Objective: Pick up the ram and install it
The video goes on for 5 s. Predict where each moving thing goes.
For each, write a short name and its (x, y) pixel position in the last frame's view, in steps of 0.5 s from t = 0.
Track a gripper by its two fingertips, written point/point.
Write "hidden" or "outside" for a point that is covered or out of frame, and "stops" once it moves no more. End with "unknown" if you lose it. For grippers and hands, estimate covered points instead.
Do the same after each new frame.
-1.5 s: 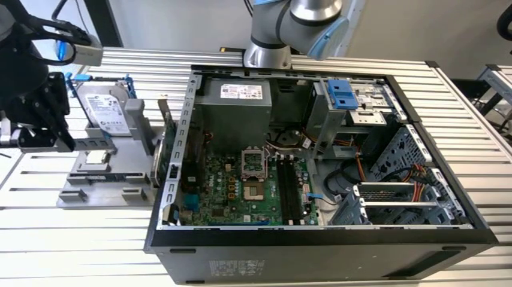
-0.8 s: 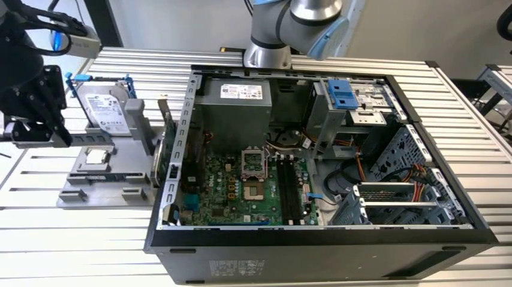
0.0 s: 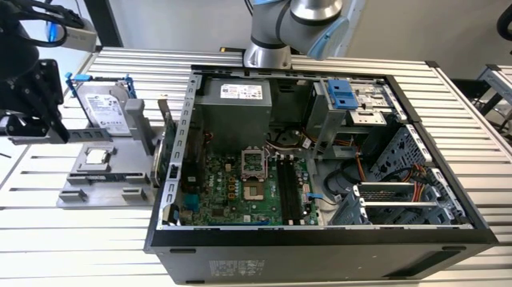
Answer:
RAM stick: (60, 136) (57, 132) (54, 128) (50, 124) (51, 123) (53, 121) (55, 120) (58, 119) (69, 119) (80, 119) (91, 119)
gripper: (61, 139)/(61, 139) (59, 136)/(59, 136) (56, 131)/(56, 131) (52, 127)/(52, 127) (49, 122)/(49, 122) (48, 121)/(48, 121) (51, 121)/(51, 121) (59, 121)/(59, 121) (70, 121)/(70, 121) (82, 121)/(82, 121) (95, 121)/(95, 121)

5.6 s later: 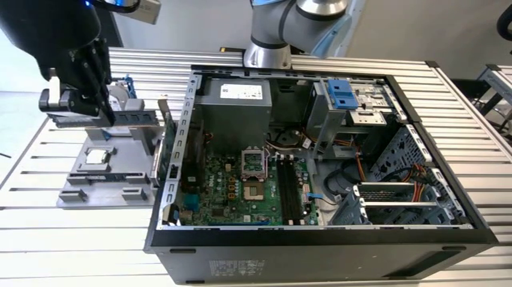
RAM stick: (105, 119) (113, 119) (120, 119) (128, 120) (137, 120) (147, 120) (156, 120) (166, 120) (175, 120) (185, 120) (194, 120)
gripper: (107, 121)/(107, 121) (114, 122)/(114, 122) (120, 122)/(120, 122) (129, 122)/(129, 122) (139, 122)/(139, 122) (149, 122)/(149, 122) (158, 122)/(158, 122) (168, 122)/(168, 122) (176, 123)/(176, 123) (185, 123)/(185, 123) (194, 123)/(194, 123)

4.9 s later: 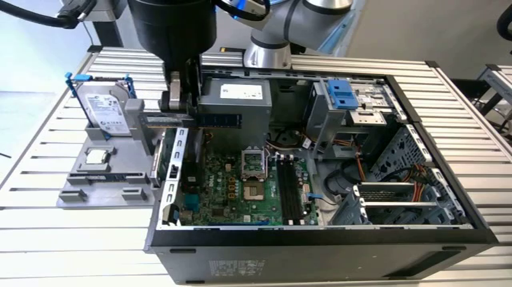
RAM stick: (192, 120) (202, 120) (211, 120) (219, 120) (230, 120) (239, 120) (247, 120) (256, 120) (260, 121) (264, 121) (267, 121)
gripper: (192, 123)/(192, 123) (202, 123)/(202, 123) (211, 123)/(211, 123) (221, 123)/(221, 123) (231, 123)/(231, 123) (240, 124)/(240, 124) (250, 124)/(250, 124) (258, 124)/(258, 124) (262, 124)/(262, 124) (265, 124)/(265, 124) (267, 124)/(267, 124)

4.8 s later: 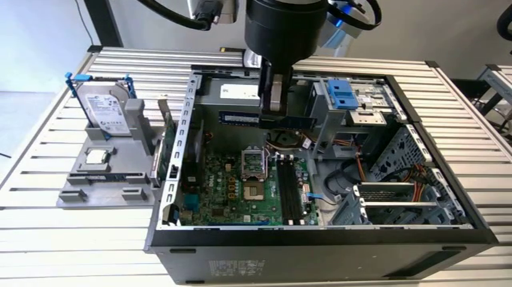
RAM stick: (266, 121) (269, 121) (274, 121) (278, 121) (288, 121) (298, 122) (308, 122) (317, 122) (327, 122) (335, 123) (342, 123)
gripper: (266, 124)/(266, 124) (269, 124)/(269, 124) (271, 124)/(271, 124) (277, 124)/(277, 124) (285, 124)/(285, 124) (295, 124)/(295, 124) (306, 125)/(306, 125) (315, 125)/(315, 125) (324, 125)/(324, 125) (333, 125)/(333, 125) (341, 125)/(341, 125)

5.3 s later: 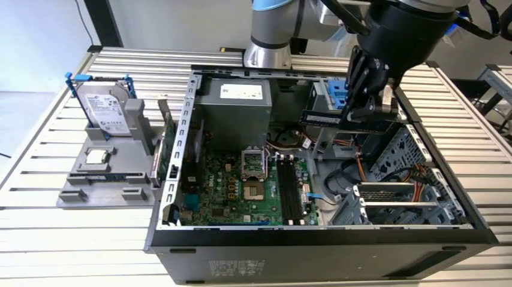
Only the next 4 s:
RAM stick: (346, 123) (346, 123) (345, 120) (344, 115) (344, 112) stops
gripper: (344, 125)/(344, 125) (344, 125)/(344, 125) (344, 123)/(344, 123) (342, 118)/(342, 118) (341, 114)/(341, 114) stops

